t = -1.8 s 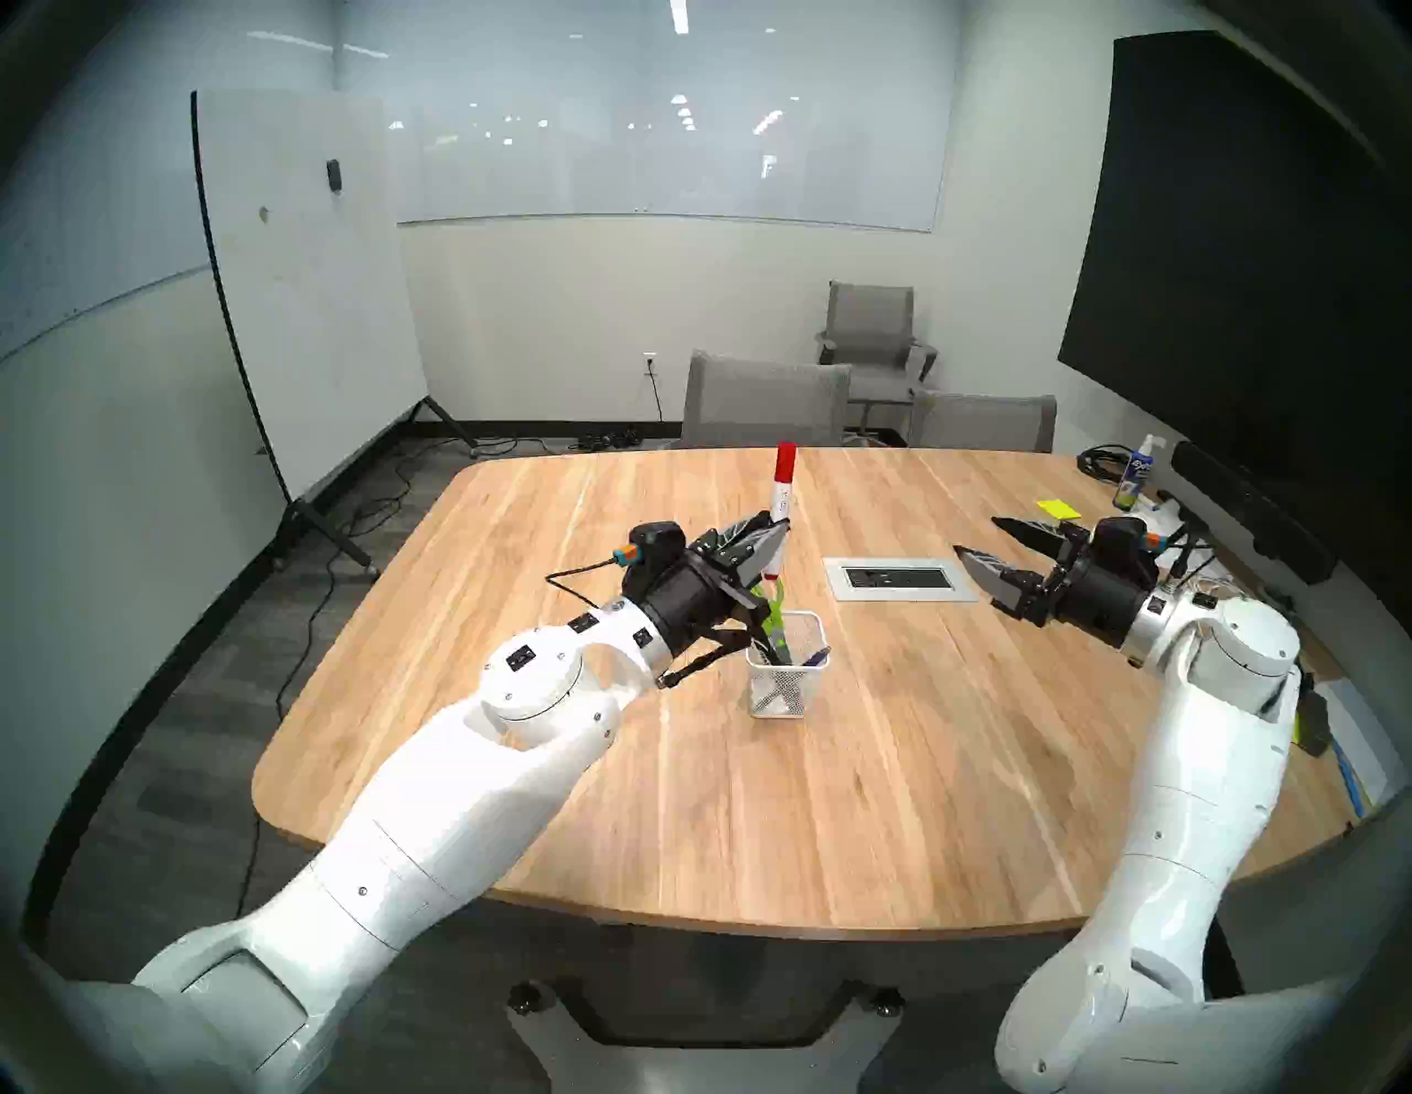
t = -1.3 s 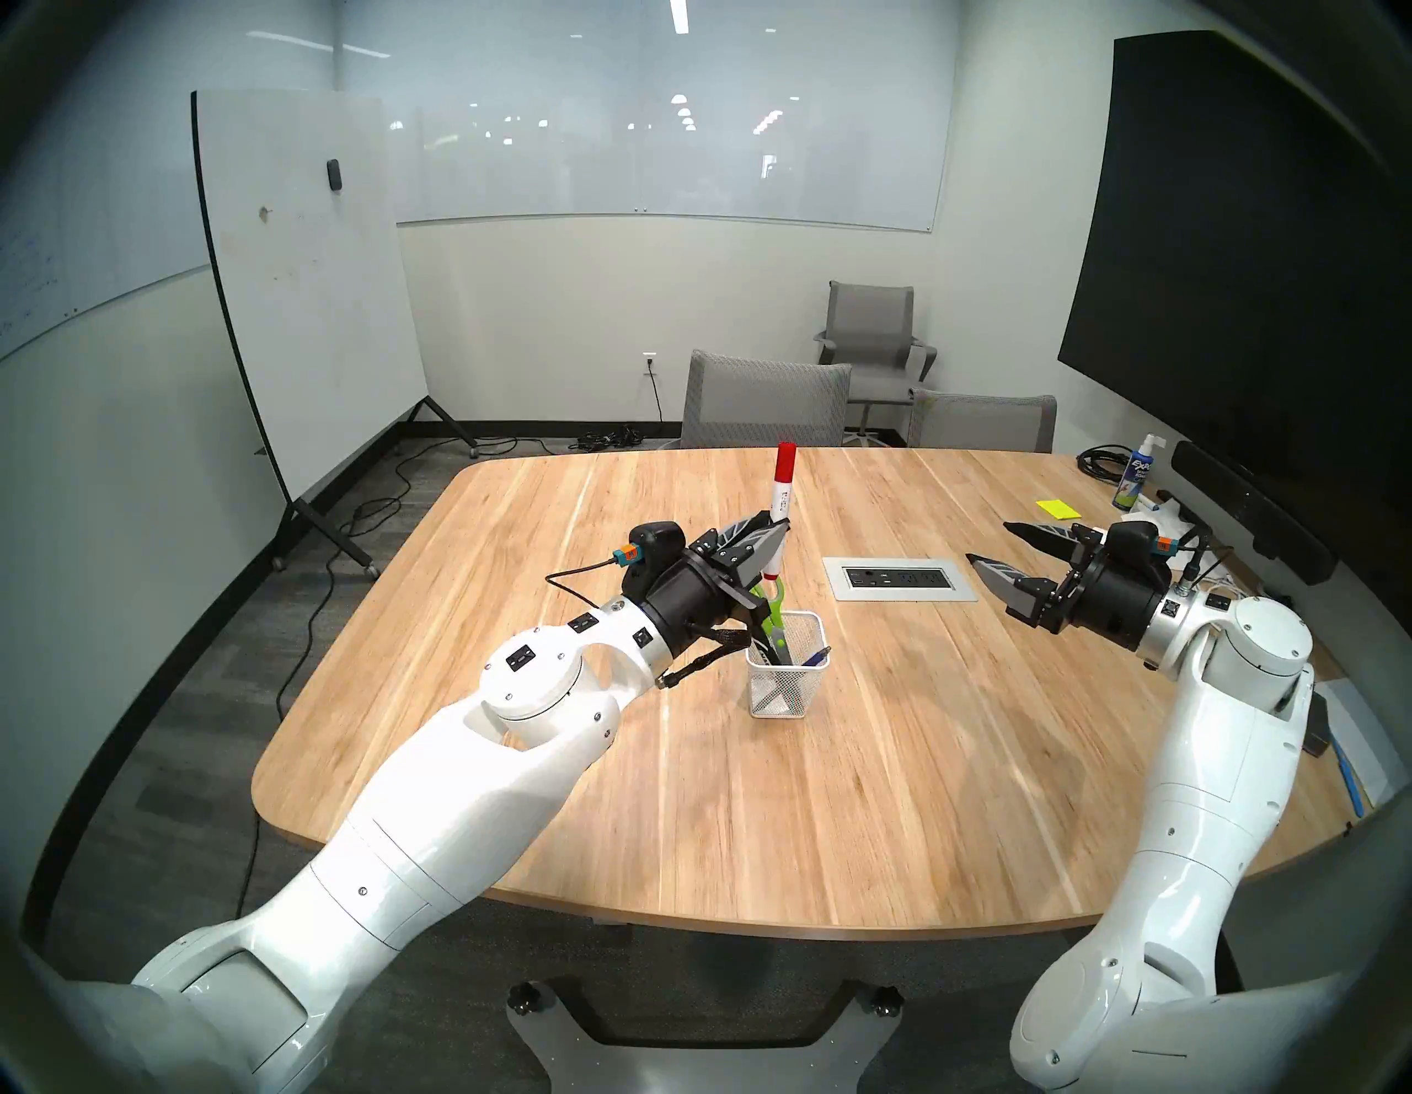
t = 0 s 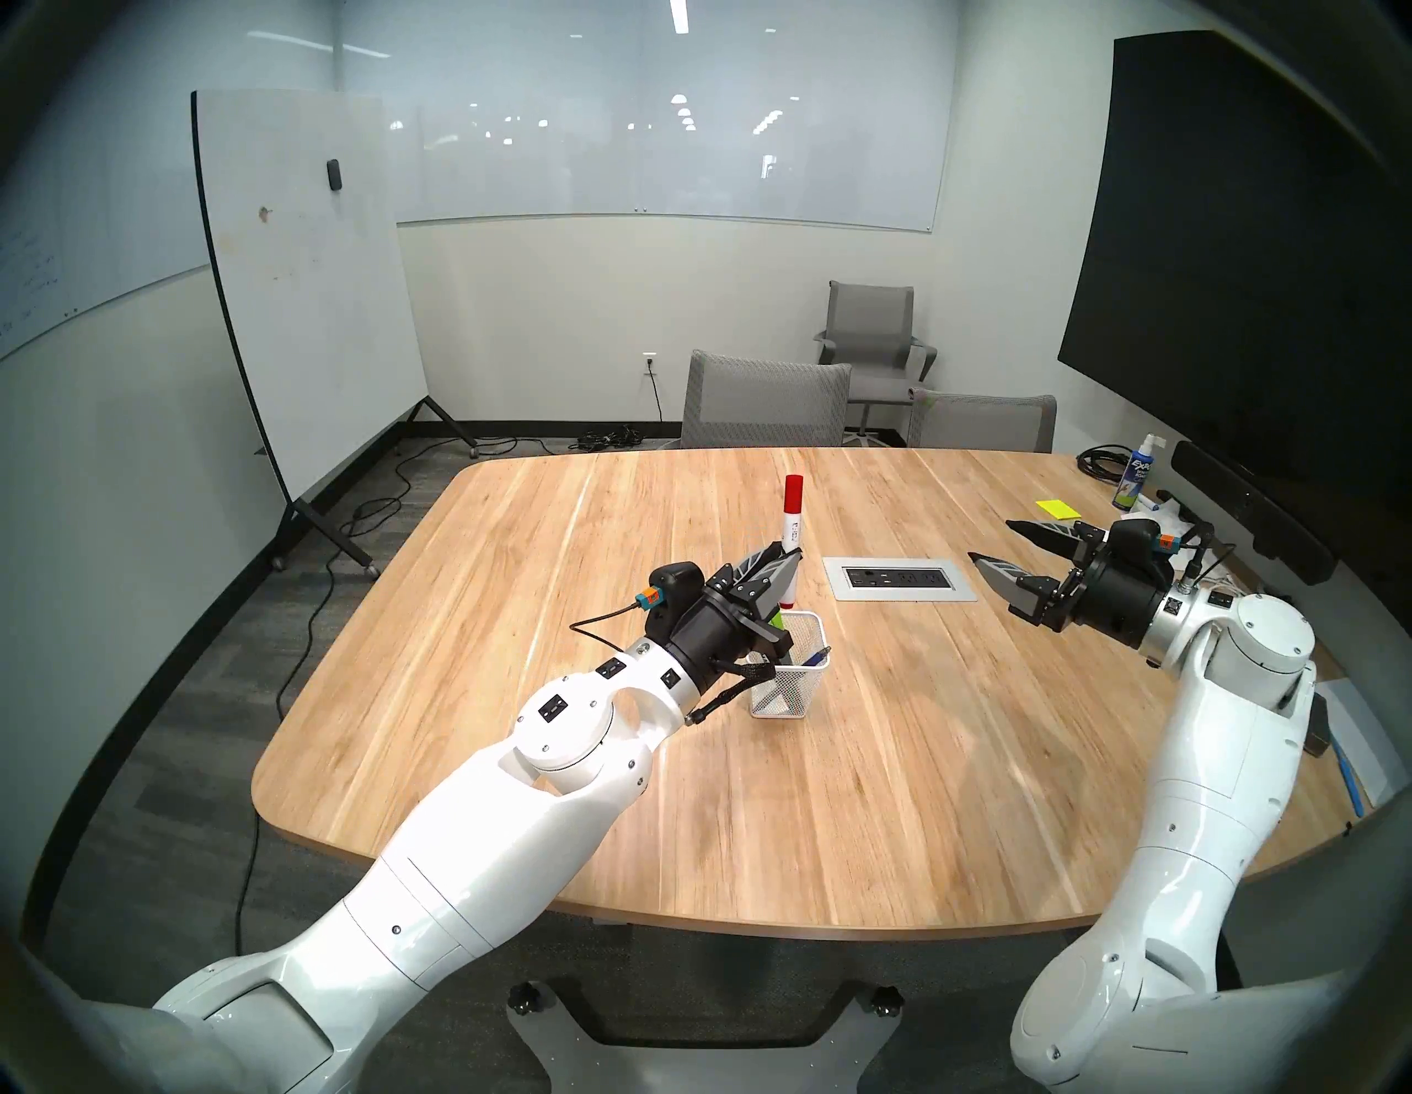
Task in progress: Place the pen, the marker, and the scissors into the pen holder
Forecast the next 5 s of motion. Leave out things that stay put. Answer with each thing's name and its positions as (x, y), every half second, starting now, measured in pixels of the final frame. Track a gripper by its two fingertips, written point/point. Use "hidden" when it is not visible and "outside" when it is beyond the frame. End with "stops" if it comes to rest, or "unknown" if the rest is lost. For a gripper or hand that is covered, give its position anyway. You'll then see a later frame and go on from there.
white marker with red cap: (790, 543) (805, 569) (799, 580) (795, 589) (791, 596) (785, 602) (785, 610) (785, 618) (789, 624) (794, 629) hidden
green-handled scissors: (770, 624) (770, 624) (770, 624) (770, 624) (770, 624) (770, 624) (770, 624) (770, 624) (772, 624) (775, 623) (733, 668)
robot's left gripper: (788, 545)/(797, 547) (804, 572)/(813, 576) (796, 582)/(804, 584) (790, 585)/(799, 588) (790, 600)/(798, 603) (780, 601)/(789, 603) (770, 606)/(779, 608) (780, 618)/(789, 620) (789, 630)/(798, 632) (795, 631)/(803, 633) (777, 639)/(831, 652)

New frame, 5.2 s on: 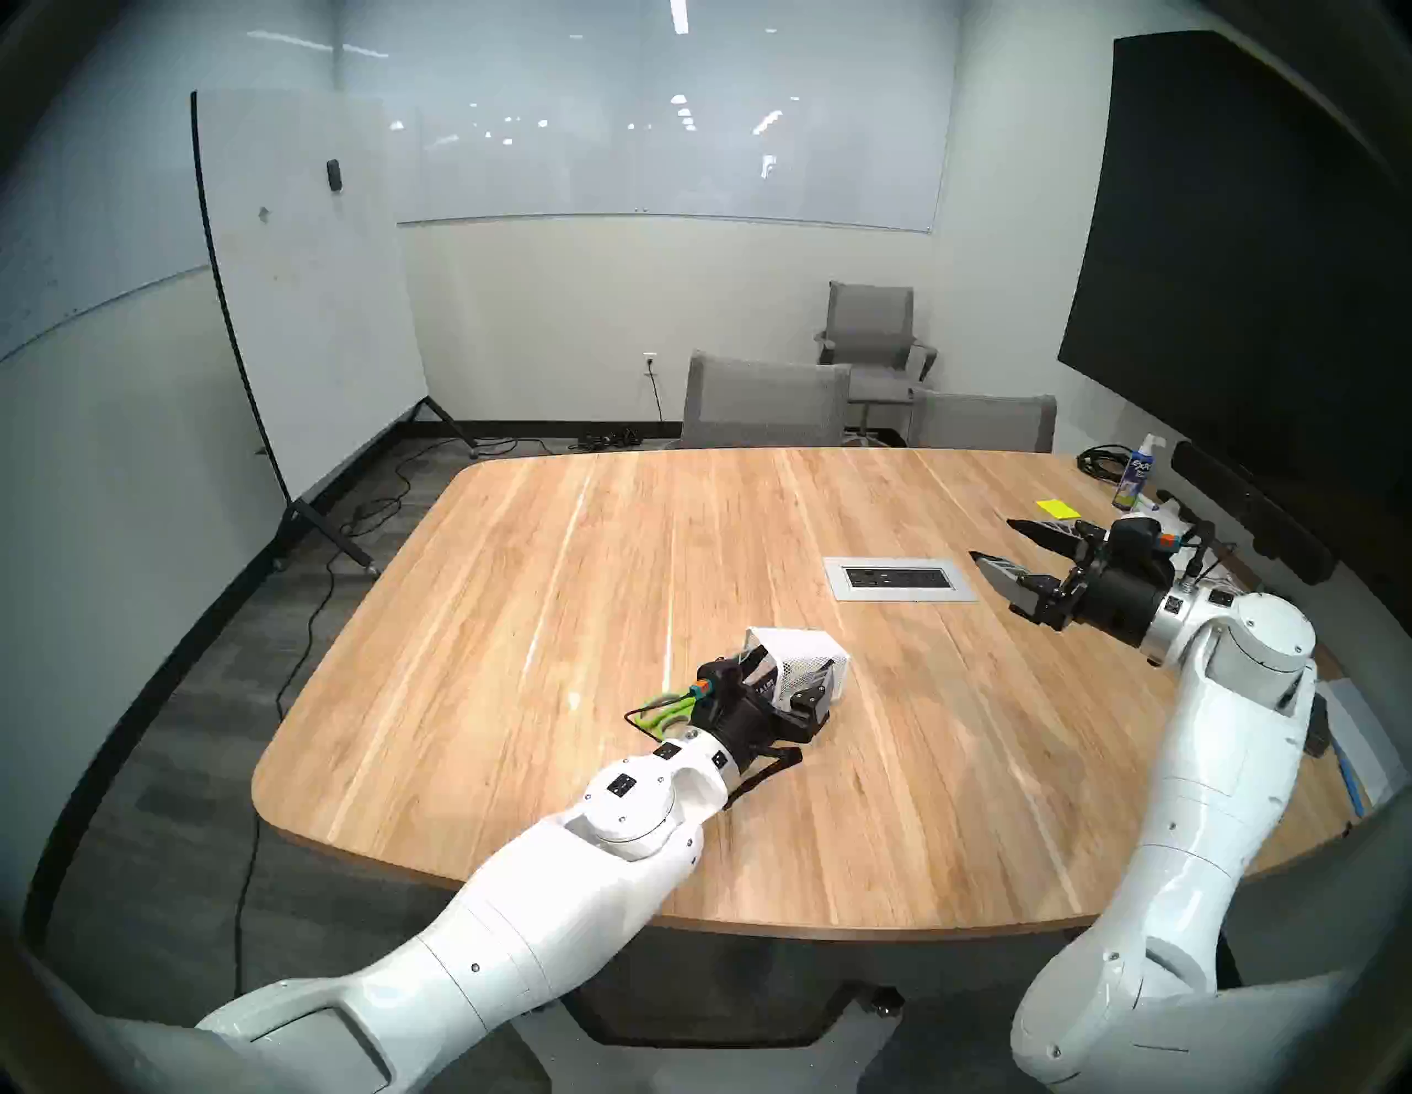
white marker with red cap: hidden hidden hidden (757, 657) (753, 660) (749, 663) (736, 670) (721, 677) (719, 683) (724, 678) (726, 673)
green-handled scissors: (704, 699) (693, 704) (682, 702) (674, 705) hidden hidden hidden (604, 715) stops
white mesh pen holder: (797, 668) (783, 664) (774, 662) (781, 646) (779, 645) (773, 650) (763, 665) (751, 683) stops
black marker: hidden hidden hidden hidden hidden (406, 730) (385, 758) (359, 793) (343, 811) stops
blue pen: hidden hidden hidden (763, 653) (757, 652) (749, 651) (738, 658) (724, 667) (726, 673) (737, 675) (741, 675)
robot's left gripper: (773, 645)/(830, 659) (762, 642)/(820, 655) (751, 638)/(807, 647) (743, 641)/(799, 656) (768, 642)/(770, 643) (777, 666)/(779, 667) (744, 675)/(745, 677) (734, 684)/(735, 686) (719, 709)/(719, 712) (720, 665)/(703, 732) (732, 600)/(728, 670)

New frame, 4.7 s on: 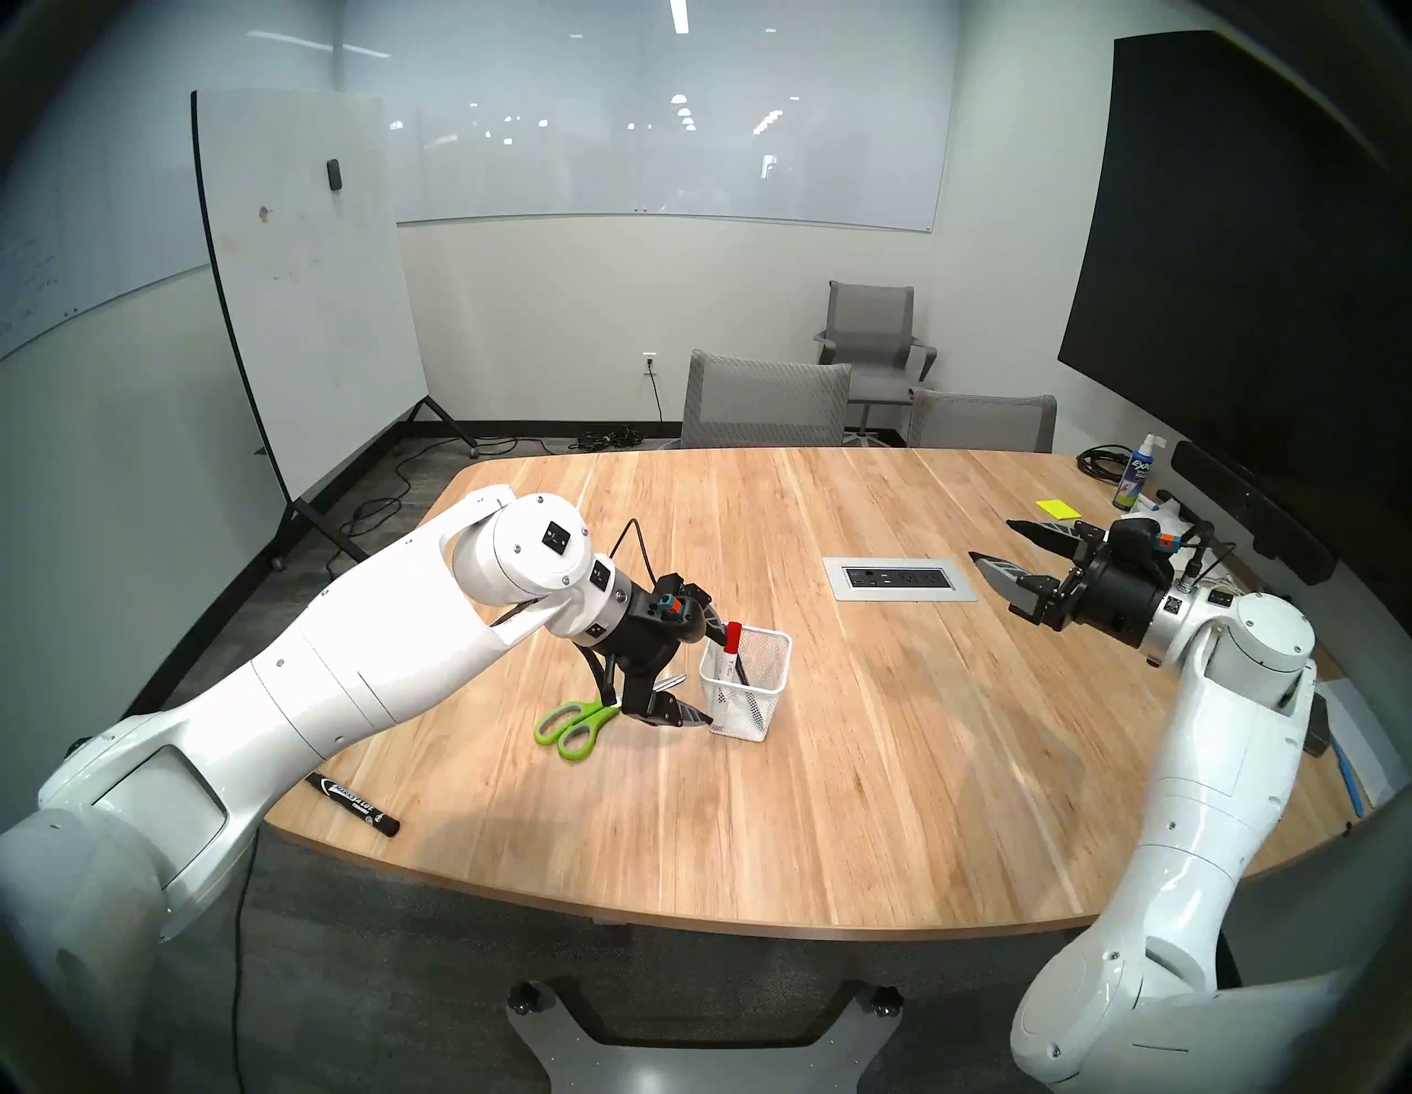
robot's left gripper: (726, 646)/(712, 714) (719, 577)/(723, 646) (613, 562)/(633, 621) (545, 611)/(566, 664) (519, 644)/(545, 694) (502, 668)/(535, 712) (521, 663)/(554, 694) (524, 681)/(558, 712) (528, 684)/(561, 716) stops

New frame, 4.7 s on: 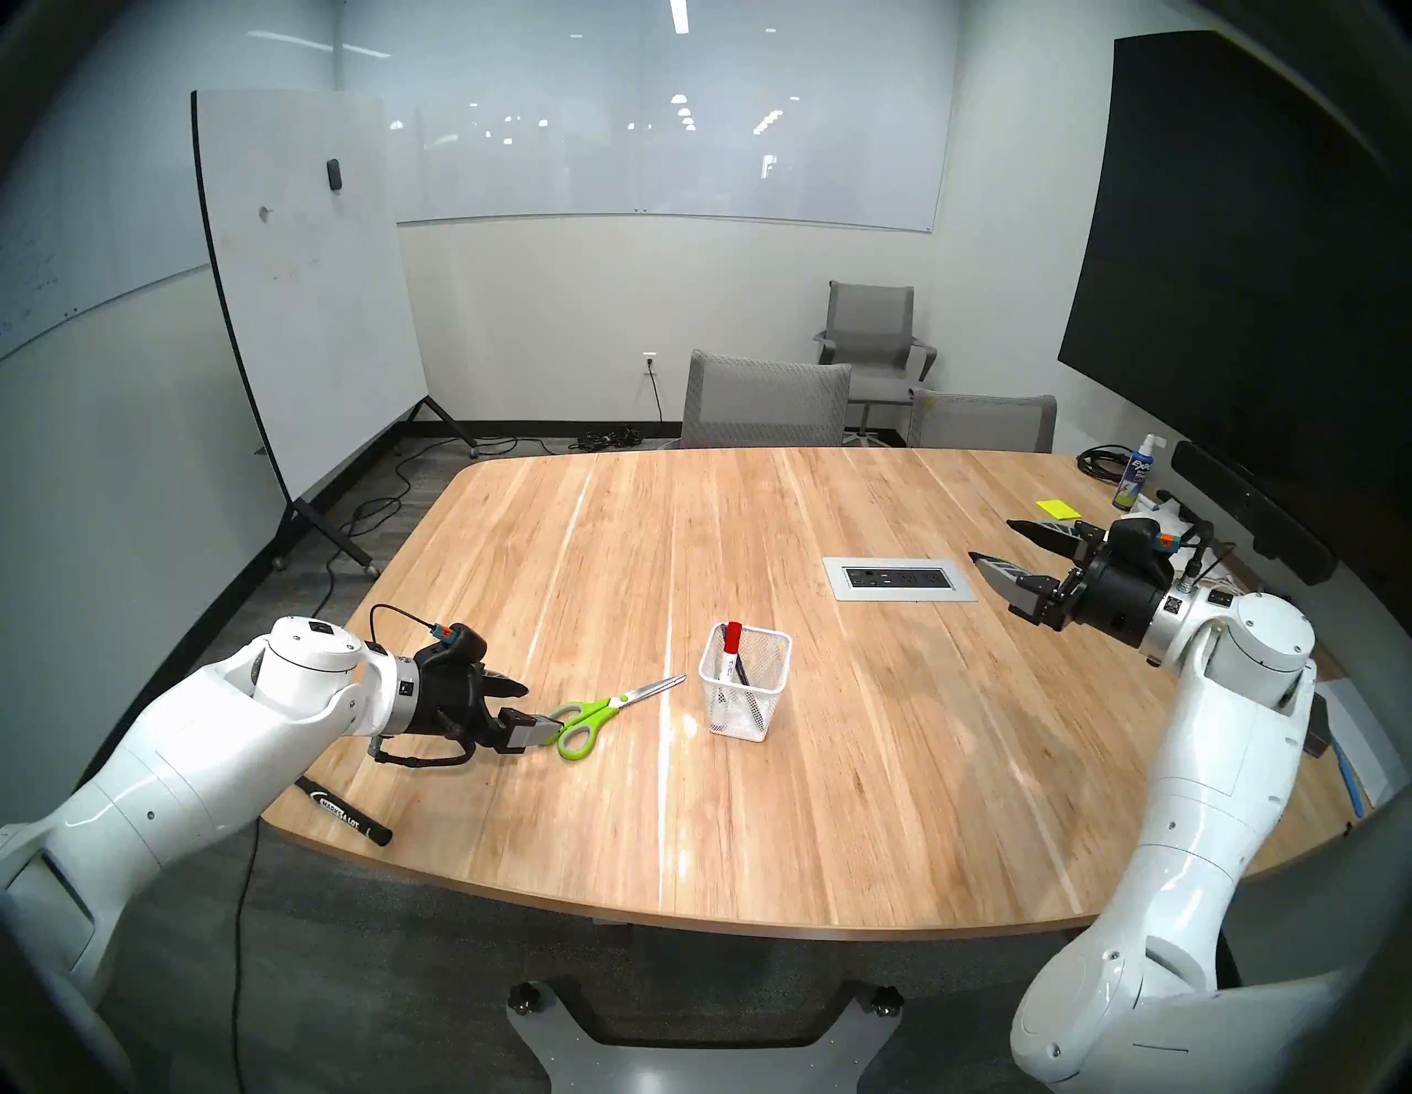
green-handled scissors: (604, 715) (605, 715) (606, 715) (606, 714) (604, 714) (604, 714) (605, 708) (605, 693) (597, 656) (584, 590) (577, 520)
robot's left gripper: (530, 690)/(562, 721) (530, 697)/(561, 728) (533, 696)/(565, 724) (526, 690)/(560, 716) (527, 693)/(554, 720) (544, 701)/(549, 707) (548, 701)/(550, 704) (549, 669)/(551, 672) (543, 644)/(545, 647) (522, 578)/(525, 581) (508, 491)/(511, 493)

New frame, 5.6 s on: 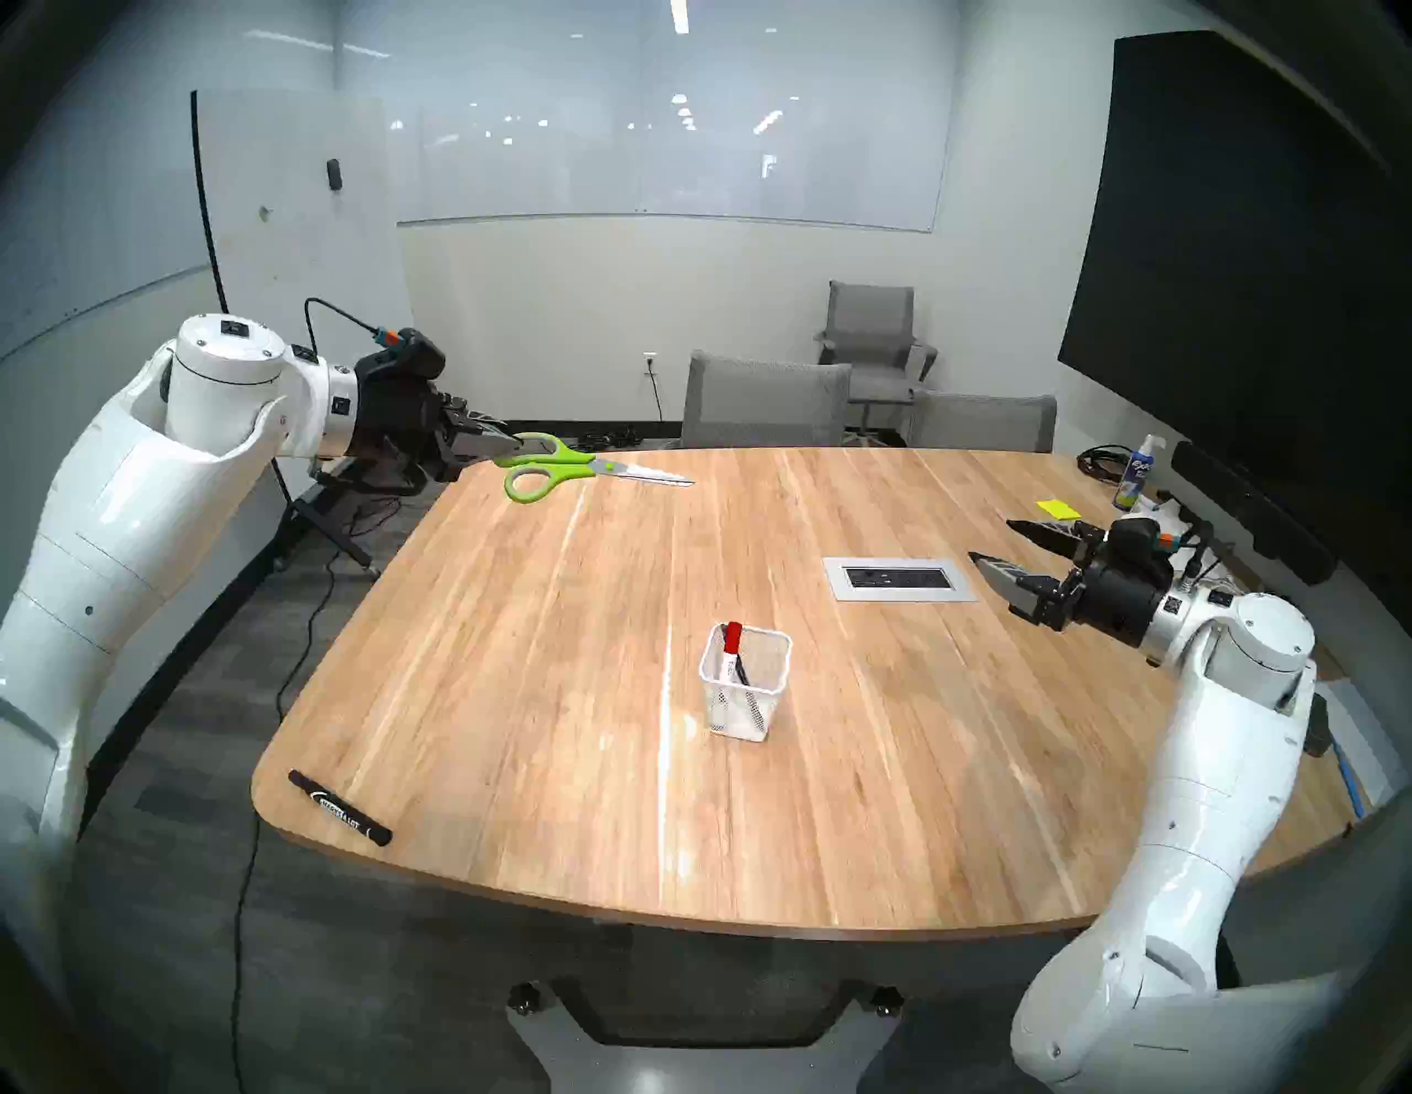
green-handled scissors: (587, 470) (622, 490) (657, 518) (671, 547) (684, 576) (686, 586) (682, 602) (685, 610) (692, 606) stops
robot's left gripper: (516, 434)/(518, 438) (555, 437)/(557, 441) (597, 457)/(598, 461) (616, 484)/(617, 488) (637, 515)/(638, 520) (641, 526)/(642, 530) (642, 541)/(643, 546) (644, 549)/(644, 554) (650, 543)/(650, 548) (666, 537)/(667, 541) (680, 539)/(679, 544)

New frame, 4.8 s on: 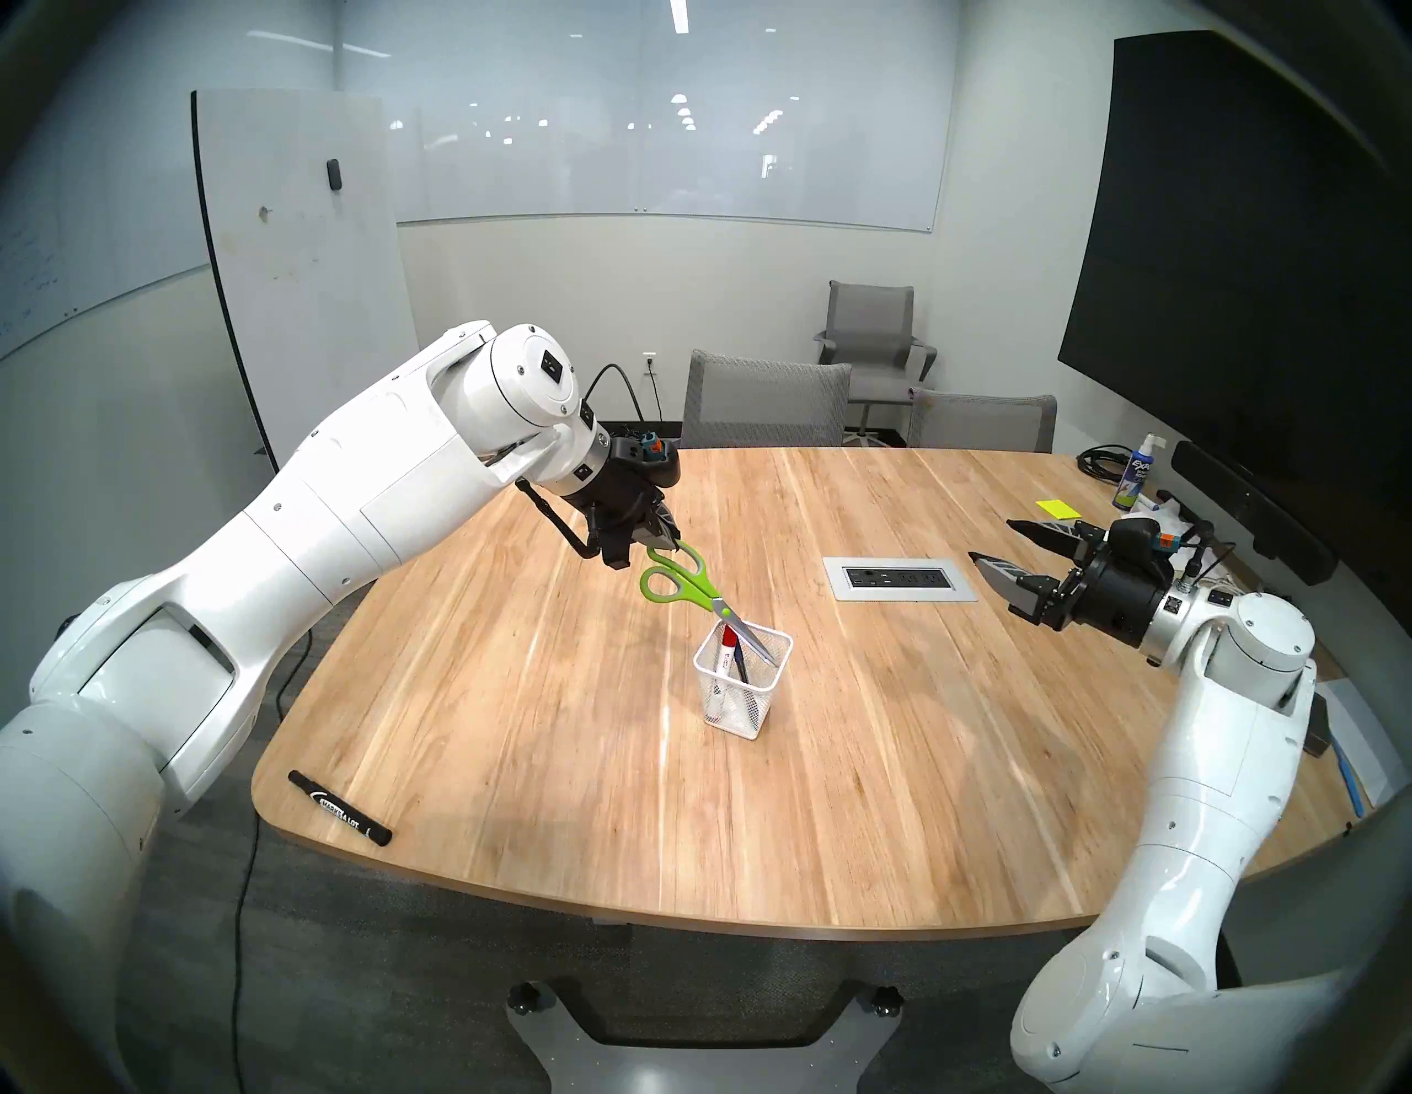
green-handled scissors: (704, 600) (701, 607) (699, 614) (700, 622) (700, 627) (703, 632) (709, 637) (713, 639) (716, 641) (724, 639) (732, 635)
robot's left gripper: (677, 538)/(677, 542) (677, 543)/(677, 548) (686, 546)/(685, 551) (689, 556)/(687, 561) (689, 558)/(688, 563) (692, 566)/(690, 571) (700, 571)/(699, 575) (713, 574)/(711, 578) (715, 576)/(713, 580) (721, 578)/(719, 582) (737, 577)/(728, 593)

